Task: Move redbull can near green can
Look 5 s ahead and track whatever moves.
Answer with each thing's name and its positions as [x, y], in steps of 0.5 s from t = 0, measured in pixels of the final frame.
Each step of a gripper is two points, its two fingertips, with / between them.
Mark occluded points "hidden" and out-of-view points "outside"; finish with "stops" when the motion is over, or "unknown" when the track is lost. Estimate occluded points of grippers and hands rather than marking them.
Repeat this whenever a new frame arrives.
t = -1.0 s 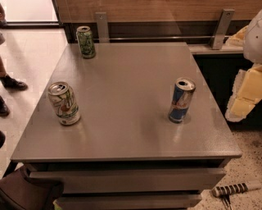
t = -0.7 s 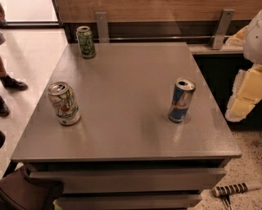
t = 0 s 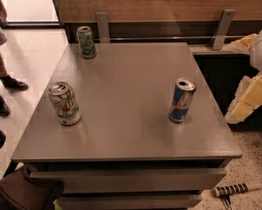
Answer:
blue and silver Red Bull can: [181, 100] [181, 100] [181, 100] [181, 100] [181, 100] [181, 100] [181, 98] [180, 97] [179, 96] [175, 68] [171, 40]
robot gripper: [227, 121]/[228, 46] [219, 123]/[227, 55] [208, 121]/[226, 58] [197, 115]/[213, 59] [187, 110]/[201, 60] [175, 108]/[189, 69] [168, 98]/[182, 81] [168, 95]/[179, 81] [167, 93]/[178, 80] [163, 64]/[173, 52] [158, 35]/[169, 24]

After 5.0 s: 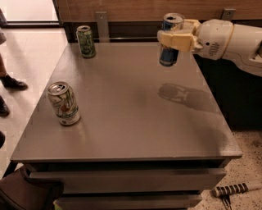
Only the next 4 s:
blue and silver Red Bull can: [171, 40] [152, 18] [131, 8] [123, 15] [114, 28] [108, 42] [105, 47] [103, 47] [102, 48]
robot gripper: [158, 35]/[169, 24] [139, 12]/[149, 4] [117, 0]/[127, 0] [111, 8]/[120, 2] [103, 23]/[111, 16] [97, 37]/[106, 30] [94, 42]/[103, 35] [92, 42]/[102, 35] [90, 43]/[101, 35]

